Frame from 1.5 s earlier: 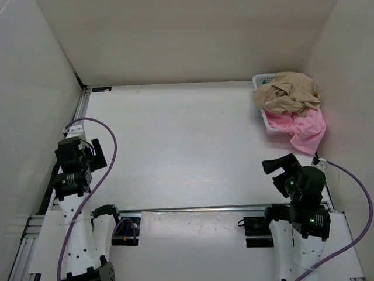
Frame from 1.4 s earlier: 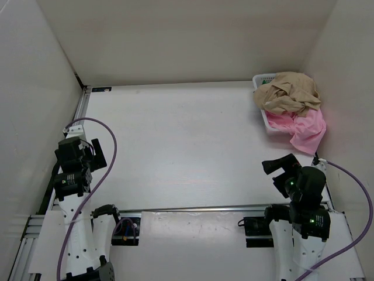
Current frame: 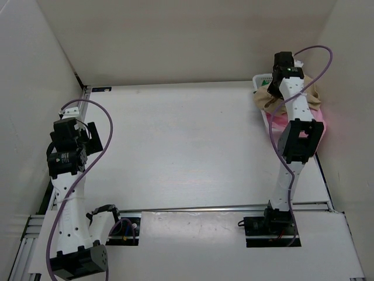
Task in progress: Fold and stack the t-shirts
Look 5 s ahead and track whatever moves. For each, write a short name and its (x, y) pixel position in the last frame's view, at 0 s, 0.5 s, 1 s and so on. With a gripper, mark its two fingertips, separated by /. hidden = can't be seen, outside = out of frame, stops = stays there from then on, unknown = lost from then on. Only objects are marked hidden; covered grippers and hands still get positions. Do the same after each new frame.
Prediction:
tan t-shirt: (288, 94) (242, 115) (196, 135) (188, 153) (188, 155) (185, 155) (162, 144) (158, 135) (170, 134) (174, 133) (176, 135)
robot's left gripper: (72, 149)/(94, 143) (74, 148)/(96, 142) (77, 145)/(99, 139) (111, 149)/(130, 148) (138, 165)/(150, 168) (140, 161)/(140, 161) (92, 97)/(92, 97) (118, 74)/(136, 75) (123, 151)/(141, 155) (123, 164)/(123, 164) (102, 139)/(120, 140)
robot's right gripper: (276, 96)/(276, 96) (247, 47)/(247, 47) (210, 75)/(210, 75) (212, 127)/(230, 130) (186, 163)/(203, 161) (190, 158)/(190, 158) (195, 133)/(195, 133) (216, 144)/(216, 144) (221, 140)/(221, 140) (235, 139)/(235, 139) (240, 155)/(240, 155)

